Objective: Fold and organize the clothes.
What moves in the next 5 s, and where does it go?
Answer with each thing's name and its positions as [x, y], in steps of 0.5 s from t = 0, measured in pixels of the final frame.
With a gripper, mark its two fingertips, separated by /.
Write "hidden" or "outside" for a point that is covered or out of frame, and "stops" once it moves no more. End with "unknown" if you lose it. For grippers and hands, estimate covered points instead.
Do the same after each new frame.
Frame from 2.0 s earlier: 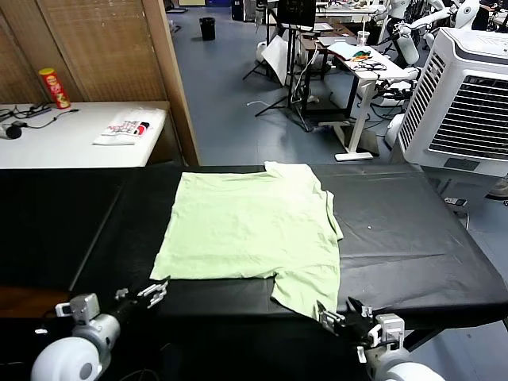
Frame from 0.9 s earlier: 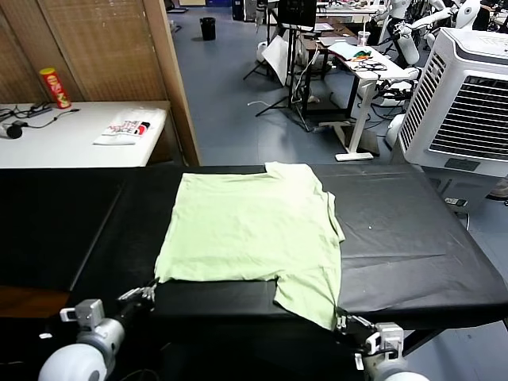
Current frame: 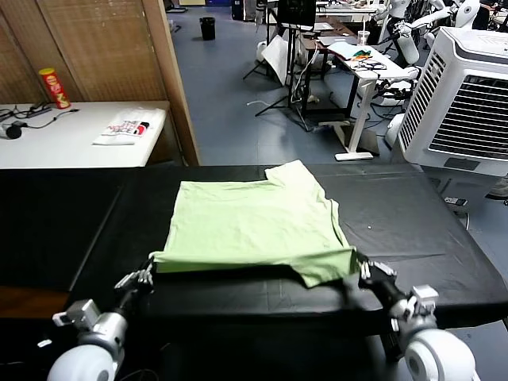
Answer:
light green shirt: [258, 225] [255, 220] [255, 220] [255, 220] [255, 220] [254, 226] [254, 239] [253, 252] stops
robot's left gripper: [154, 258]/[156, 258] [159, 243]/[162, 243] [147, 245]/[166, 242] [145, 259]/[173, 255] [148, 264]/[172, 260] [158, 265]/[160, 265] [148, 290]/[151, 290] [133, 307]/[155, 307] [137, 259]/[167, 256] [163, 214]/[188, 211] [162, 207]/[186, 205]
robot's right gripper: [346, 229]/[343, 229] [330, 218]/[328, 219] [346, 230]/[321, 237] [337, 251]/[322, 256] [334, 257]/[327, 259] [341, 263]/[338, 264] [348, 296]/[346, 297] [363, 294]/[336, 302] [367, 217]/[337, 222] [343, 194]/[318, 197] [324, 194]/[301, 197]

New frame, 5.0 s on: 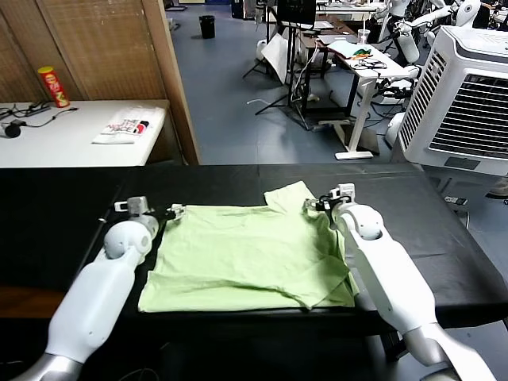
light green shirt: [252, 255] [252, 255] [252, 254] [251, 255] [250, 264] [250, 273] [248, 275] [248, 274] [248, 273] [246, 269] [245, 268]
robot's left gripper: [162, 207]/[186, 205] [174, 208]/[181, 207] [174, 201]/[176, 201] [161, 202]/[163, 202] [159, 230]/[161, 230] [159, 262]/[161, 262] [151, 266]/[164, 269] [148, 246]/[176, 247] [160, 252]/[173, 252] [163, 239]/[169, 239] [139, 238]/[167, 238]
robot's right gripper: [324, 194]/[301, 197] [310, 194]/[306, 195] [316, 186]/[314, 186] [333, 204]/[331, 205] [342, 237]/[340, 238] [341, 255]/[338, 256] [357, 238]/[334, 245] [347, 225]/[320, 231] [332, 228]/[321, 230] [330, 233]/[321, 234] [348, 231]/[320, 235]

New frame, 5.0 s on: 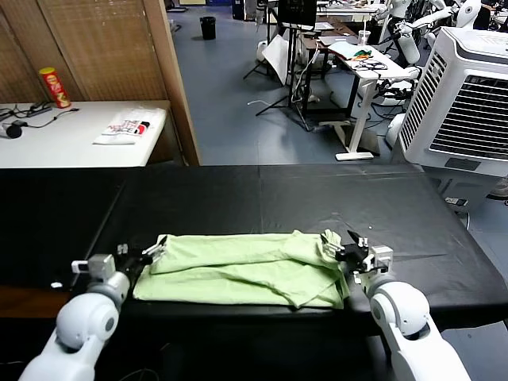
light green shirt: [245, 268] [246, 268] [247, 268] [196, 263] [180, 259] [203, 258] [208, 259] [209, 259] [209, 259] [210, 259] [190, 255]
robot's left gripper: [139, 238]/[167, 238] [143, 267]/[172, 266] [161, 268]/[164, 268] [93, 258]/[97, 258] [123, 242]/[127, 242] [214, 249]/[217, 249] [230, 243]/[234, 242] [210, 241]/[239, 238] [151, 246]/[181, 242] [151, 258]/[175, 247] [169, 257]/[175, 252]
robot's right gripper: [348, 231]/[320, 235] [346, 230]/[317, 234] [343, 231]/[315, 235] [345, 231]/[317, 235] [345, 238]/[316, 241] [344, 243]/[316, 246] [336, 244]/[308, 248] [299, 238]/[273, 246] [275, 240]/[249, 253] [285, 228]/[257, 237] [290, 227]/[262, 236]

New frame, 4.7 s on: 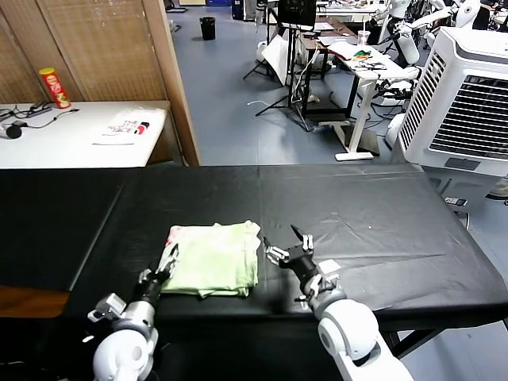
light green shirt: [210, 259] [177, 252] [144, 246] [121, 240] [145, 239] [195, 249] [207, 254] [224, 253] [243, 246] stops
robot's left gripper: [159, 260]/[179, 248] [170, 250]/[172, 249] [138, 238]/[140, 237] [79, 210]/[83, 210] [156, 222]/[160, 223] [231, 236]/[242, 239] [213, 233]/[246, 241] [188, 239]/[221, 244] [175, 253]/[206, 256] [157, 268]/[190, 269] [135, 302]/[170, 303]
robot's right gripper: [290, 228]/[261, 237] [294, 228]/[265, 237] [303, 237]/[274, 245] [301, 244]/[271, 253] [309, 251]/[279, 258] [314, 252]/[285, 257] [281, 256]/[255, 260] [265, 251]/[253, 253] [293, 229]/[286, 231] [341, 243]/[311, 251] [376, 306]/[338, 308]

